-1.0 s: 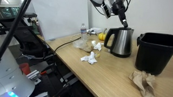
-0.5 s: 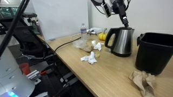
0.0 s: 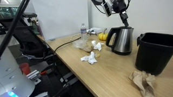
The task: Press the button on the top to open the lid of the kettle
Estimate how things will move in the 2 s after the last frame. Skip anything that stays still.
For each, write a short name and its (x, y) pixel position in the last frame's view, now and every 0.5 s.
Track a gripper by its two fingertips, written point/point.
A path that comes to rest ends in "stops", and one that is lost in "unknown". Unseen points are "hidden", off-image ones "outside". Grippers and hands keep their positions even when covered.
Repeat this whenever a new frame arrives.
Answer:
black kettle lid: (126, 27) (122, 21) stops
gripper: (127, 19)/(127, 26) outside outside stops

